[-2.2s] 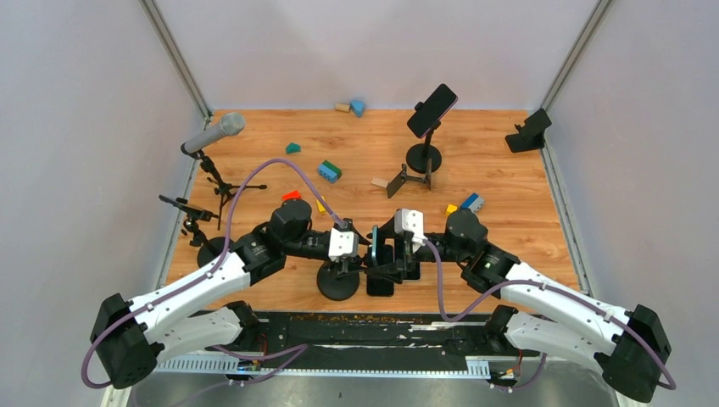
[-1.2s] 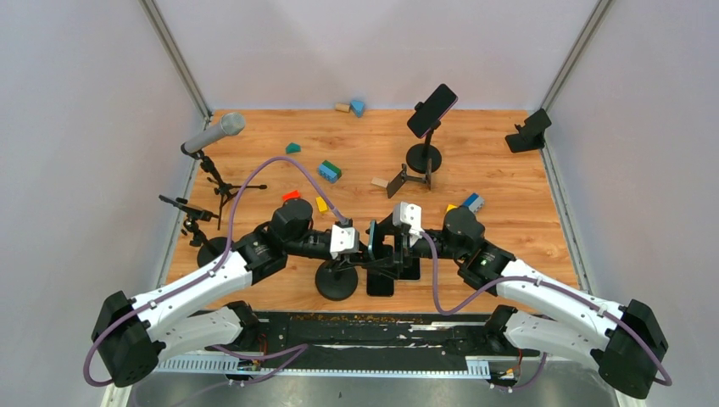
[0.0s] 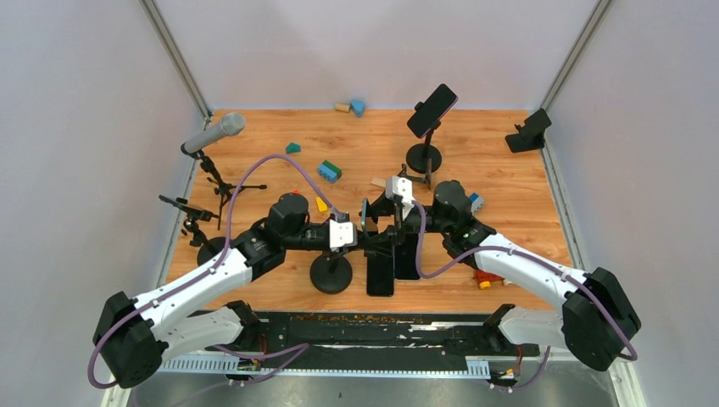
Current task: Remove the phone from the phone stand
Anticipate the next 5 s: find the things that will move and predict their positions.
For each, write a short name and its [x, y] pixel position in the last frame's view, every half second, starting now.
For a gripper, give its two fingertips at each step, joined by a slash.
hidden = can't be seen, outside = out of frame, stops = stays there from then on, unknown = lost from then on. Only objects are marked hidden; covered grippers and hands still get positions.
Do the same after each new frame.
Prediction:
black phone with teal edge: [365, 218] [366, 218] [381, 228] [381, 236] [401, 236] [422, 236] [444, 236] [444, 240] [442, 245] stops
black round-base clamp stand: [339, 256] [339, 255] [341, 256] [342, 258] [337, 255] [331, 251] [326, 248] [324, 253] [321, 259] [325, 256] [335, 244]
robot's left gripper: [367, 240]/[367, 252] [366, 240]/[367, 251] [370, 246]/[369, 258] [371, 243]/[371, 255] [371, 245]/[371, 256] [358, 230]/[361, 240] [343, 220]/[348, 230] [335, 224]/[340, 235] [331, 234]/[336, 245] [328, 233]/[334, 243] [336, 227]/[342, 236]
robot's right gripper: [356, 240]/[358, 213] [360, 239]/[360, 212] [376, 250]/[368, 222] [375, 258]/[368, 229] [384, 266]/[378, 234] [390, 230]/[405, 209] [430, 227]/[455, 231] [432, 243]/[457, 247] [430, 245]/[454, 248] [425, 245]/[454, 249] [429, 237]/[459, 239]

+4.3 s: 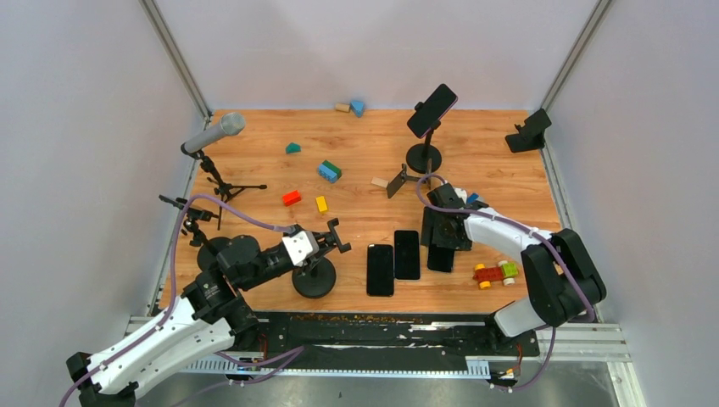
black round-base clamp stand: [320, 262] [331, 249] [341, 237] [350, 205] [359, 179] [359, 169] [356, 168] [357, 169] [359, 166] [360, 161] [362, 156]
robot's left gripper: [330, 234]/[336, 245] [329, 231]/[335, 241] [350, 209]/[356, 219] [357, 161]/[365, 168] [367, 140]/[374, 145] [362, 131]/[370, 136] [358, 130]/[366, 135] [361, 132]/[369, 137] [356, 138]/[364, 143] [360, 131]/[368, 135] [361, 118]/[379, 130]
robot's right gripper: [426, 244]/[454, 248] [427, 248]/[456, 251] [432, 227]/[463, 228] [436, 237]/[466, 237] [437, 240]/[467, 240] stops

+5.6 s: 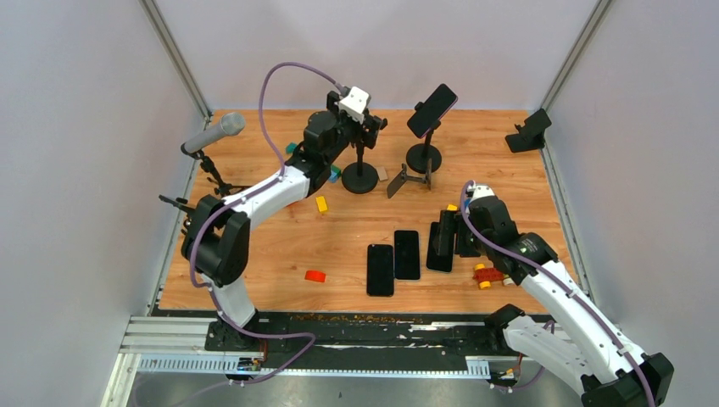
robot's left gripper: [352, 105]/[381, 121] [348, 103]/[379, 117] [279, 121]/[317, 130] [265, 182]/[300, 185] [276, 233]/[309, 230] [280, 244]/[313, 242] [256, 226]/[291, 223] [189, 199]/[230, 188] [165, 207]/[209, 190] [179, 246]/[216, 231] [188, 240]/[226, 225]
robot's right gripper: [435, 243]/[464, 243] [442, 236]/[476, 240] [446, 232]/[481, 237] [439, 238]/[474, 241] [439, 238]/[474, 241] [438, 239]/[473, 241] [437, 240]/[472, 242] [435, 241]/[470, 243] [433, 244]/[468, 244] stops

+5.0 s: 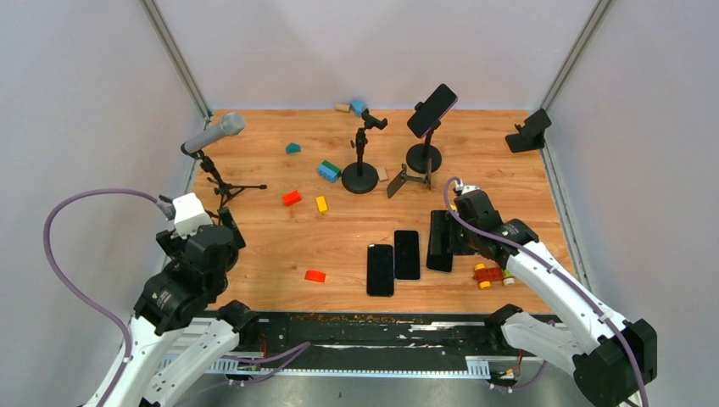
robot's left gripper: [188, 240]/[226, 225] [194, 225]/[230, 207] [184, 213]/[221, 192] [168, 189]/[209, 172] [166, 190]/[210, 178] [170, 195]/[214, 185] [171, 197]/[215, 187] stops
robot's right gripper: [430, 246]/[463, 246] [426, 248]/[459, 247] [403, 235]/[430, 227] [304, 243]/[322, 214] [232, 248]/[239, 214] [208, 222]/[220, 193] [200, 222]/[210, 198] [203, 216]/[212, 199] [201, 218]/[209, 202] [199, 215]/[203, 206] [215, 218]/[219, 209]

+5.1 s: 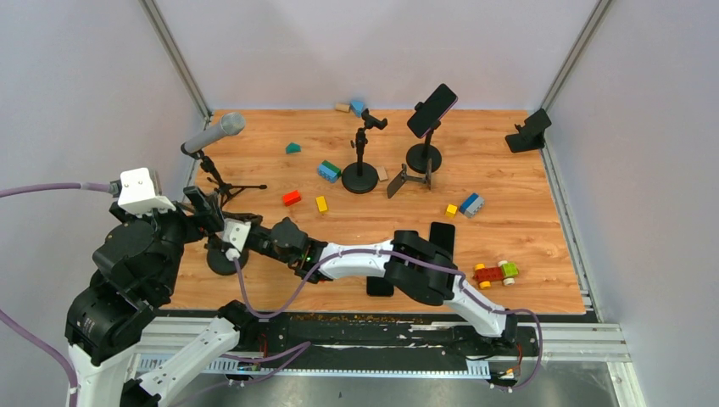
black round-base clamp stand: [220, 241] [274, 236] [339, 229] [374, 225] [370, 223] [358, 218] [346, 214] stops
dark smartphone: hidden [300, 203] [340, 198] [377, 191] [374, 188] [363, 185] [352, 182] stops
robot's left gripper: [171, 201]/[215, 192] [172, 206]/[216, 197] [213, 203]/[253, 202] [265, 199]/[298, 208] [287, 196]/[317, 212] [262, 201]/[295, 217] [267, 206]/[299, 221] [279, 201]/[309, 219] [311, 193]/[336, 217] [330, 195]/[348, 220] [333, 184]/[350, 210]
robot's right gripper: [218, 218]/[222, 209] [267, 213]/[271, 204] [341, 204]/[347, 197] [377, 203]/[385, 197] [368, 192]/[377, 187] [344, 183]/[351, 177] [347, 202]/[359, 193] [346, 221]/[372, 195] [376, 257]/[399, 223] [387, 267]/[411, 236] [390, 268]/[413, 237]

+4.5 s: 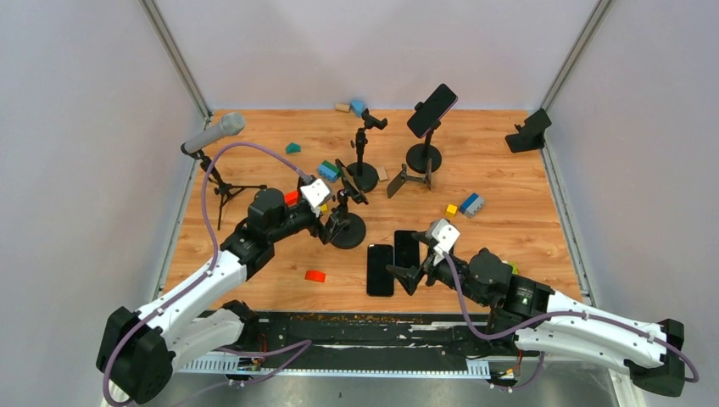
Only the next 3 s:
black round-base clamp stand: [346, 214] [346, 214] [346, 214] [347, 213] [348, 212] [342, 226] [337, 239]
dark smartphone: [352, 182] [352, 182] [352, 182] [353, 181] [356, 180] [349, 197] [344, 211]
robot's left gripper: [329, 195]/[348, 220] [333, 184]/[350, 210] [343, 178]/[356, 202] [348, 180]/[357, 199] [355, 188]/[359, 196] [351, 196]/[354, 206] [340, 233]/[342, 244]

